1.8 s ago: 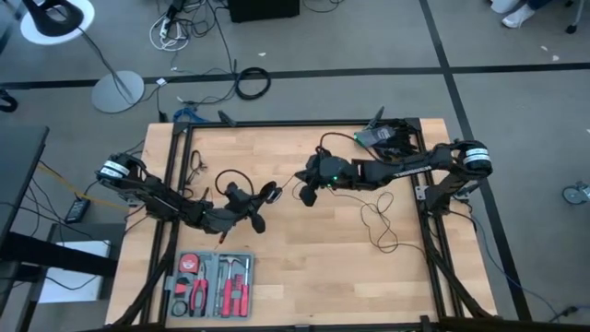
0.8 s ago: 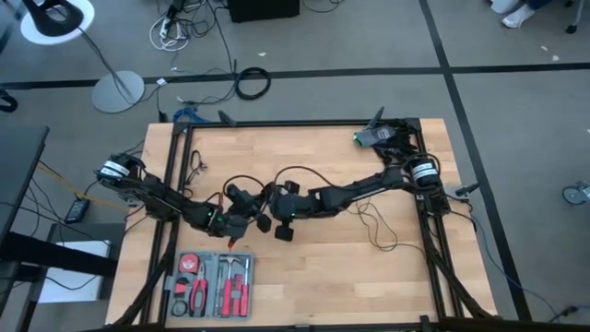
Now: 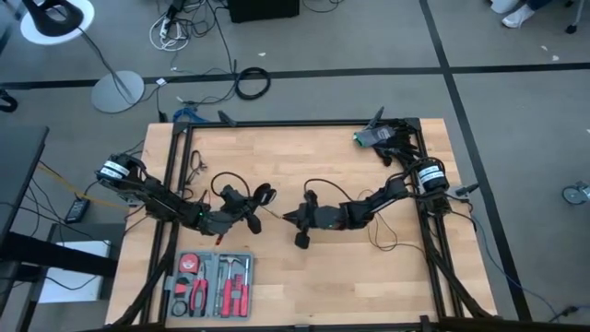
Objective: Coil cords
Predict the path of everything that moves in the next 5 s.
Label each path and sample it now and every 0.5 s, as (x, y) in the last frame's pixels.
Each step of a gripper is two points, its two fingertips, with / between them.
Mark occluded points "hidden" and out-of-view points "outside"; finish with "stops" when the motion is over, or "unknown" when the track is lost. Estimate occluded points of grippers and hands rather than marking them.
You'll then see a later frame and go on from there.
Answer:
robot's left gripper: (264, 196)/(264, 196) (267, 201)/(267, 201) (268, 204)/(268, 204) (270, 206)/(270, 206) (272, 206)/(272, 206) (272, 203)/(272, 203) (274, 202)/(274, 202) (277, 202)/(277, 202) stops
robot's right gripper: (284, 217)/(284, 215) (283, 206)/(283, 204) (293, 199)/(293, 197) (286, 203)/(286, 201) (283, 207)/(282, 205) (284, 206)/(284, 206) (287, 209)/(287, 209) stops

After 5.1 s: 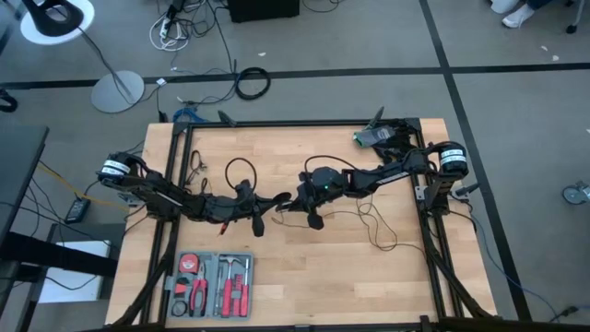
robot's left gripper: (278, 203)/(278, 203) (275, 200)/(275, 201) (265, 192)/(265, 192) (265, 191)/(265, 191) (265, 192)/(265, 192) (264, 190)/(264, 190) (263, 187)/(263, 187) (262, 183)/(262, 183) (263, 183)/(263, 183) (264, 182)/(264, 182) (262, 190)/(262, 190)
robot's right gripper: (288, 208)/(288, 207) (299, 201)/(298, 196) (313, 195)/(313, 192) (290, 207)/(290, 203) (284, 213)/(285, 210) (282, 212)/(283, 208) (284, 209)/(284, 209) (271, 229)/(271, 228) (263, 226)/(263, 226) (273, 220)/(273, 220) (304, 195)/(304, 195)

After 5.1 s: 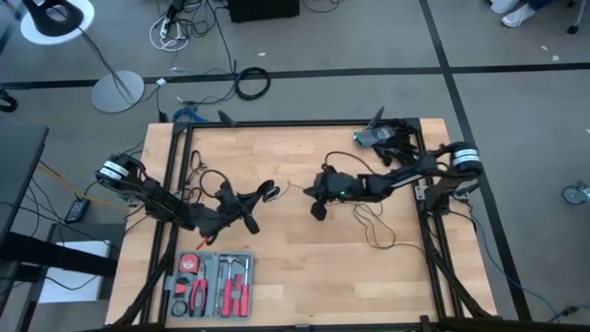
robot's left gripper: (263, 192)/(263, 192) (266, 195)/(266, 195) (266, 187)/(266, 187) (271, 185)/(271, 185) (272, 184)/(272, 184) (266, 189)/(266, 189) (262, 190)/(262, 190) (265, 197)/(265, 197) stops
robot's right gripper: (304, 191)/(304, 191) (287, 183)/(287, 183) (279, 194)/(279, 194) (272, 208)/(272, 208) (281, 204)/(281, 204) (292, 200)/(292, 199) (299, 207)/(300, 204) (299, 199)/(300, 197) (284, 192)/(285, 192) (298, 203)/(298, 203) (286, 220)/(286, 215)

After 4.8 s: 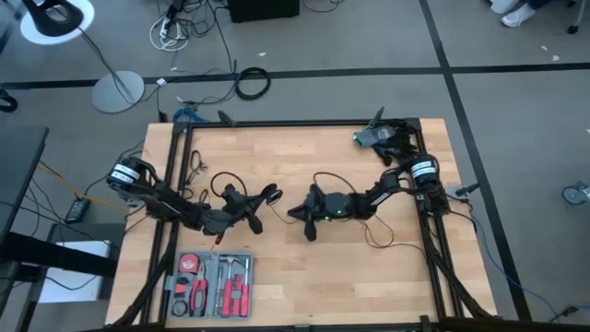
robot's right gripper: (288, 213)/(288, 212) (289, 229)/(289, 222) (288, 223)/(288, 221) (300, 202)/(300, 202) (291, 183)/(291, 183) (267, 207)/(267, 207) (277, 212)/(278, 210) (288, 211)/(288, 208) (291, 214)/(292, 210) (291, 207)/(291, 207) (290, 179)/(290, 179)

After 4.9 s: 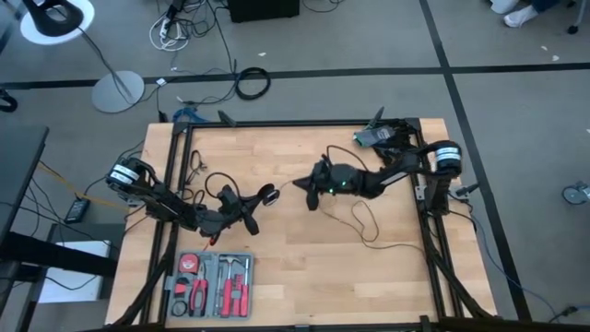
robot's right gripper: (293, 182)/(293, 182) (268, 196)/(268, 196) (271, 210)/(271, 207) (292, 212)/(292, 209) (283, 215)/(284, 212) (283, 216)/(284, 213) (281, 220)/(281, 220) (292, 193)/(292, 193) (282, 185)/(282, 185) (267, 207)/(267, 206) (273, 219)/(273, 219)

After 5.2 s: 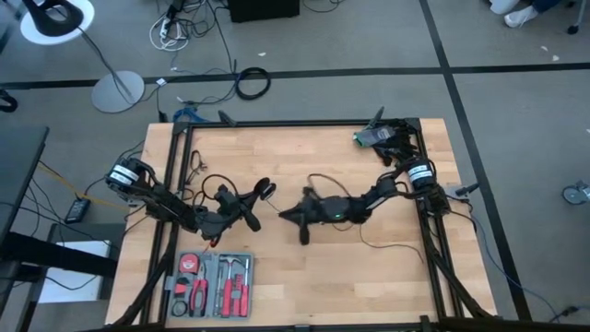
robot's right gripper: (279, 213)/(279, 213) (284, 210)/(284, 208) (284, 216)/(284, 209) (284, 210)/(285, 203) (291, 202)/(292, 195) (288, 215)/(288, 209) (291, 211)/(291, 211) (292, 184)/(292, 184) (277, 186)/(277, 186) (268, 205)/(268, 204) (278, 210)/(278, 207)

